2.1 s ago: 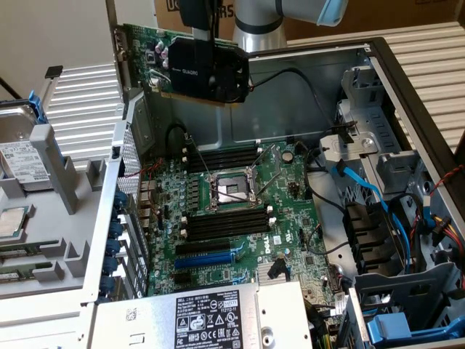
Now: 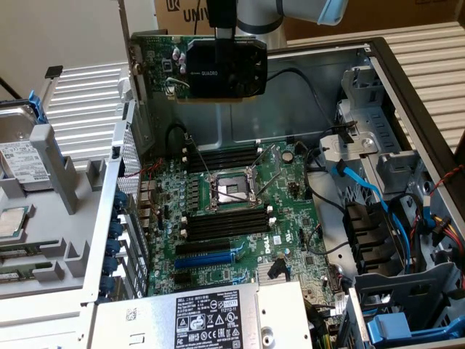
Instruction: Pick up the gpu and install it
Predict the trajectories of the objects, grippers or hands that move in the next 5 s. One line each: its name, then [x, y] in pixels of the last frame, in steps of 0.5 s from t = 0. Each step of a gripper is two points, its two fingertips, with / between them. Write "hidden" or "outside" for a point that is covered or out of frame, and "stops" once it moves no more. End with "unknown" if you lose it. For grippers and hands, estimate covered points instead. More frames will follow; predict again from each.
Quadro graphics card: [198, 67] [199, 70] [201, 73] [203, 77] [205, 80] [201, 100] [202, 113] [204, 131] [206, 152] [207, 161] [209, 170]
black two-finger gripper: [225, 63]/[225, 56] [227, 65]/[227, 59] [229, 68]/[229, 61] [231, 71]/[230, 64] [232, 73]/[232, 66] [227, 95]/[226, 88] [228, 110]/[227, 103] [229, 130]/[229, 123] [232, 153]/[230, 146] [232, 162]/[230, 155] [232, 171]/[230, 164]

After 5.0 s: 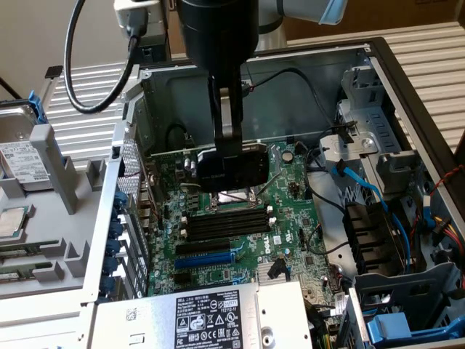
Quadro graphics card: [209, 170] [207, 177] [205, 184] [203, 191] [201, 198] [201, 203] [200, 208] [199, 213] [198, 217] [197, 220] [196, 222]
black two-finger gripper: [232, 171]/[230, 164] [230, 178]/[228, 171] [227, 185]/[226, 178] [225, 193]/[224, 185] [223, 200]/[222, 193] [222, 205]/[222, 197] [221, 209]/[221, 202] [221, 214]/[220, 207] [219, 218]/[219, 211] [217, 221]/[217, 214] [215, 223]/[215, 216]

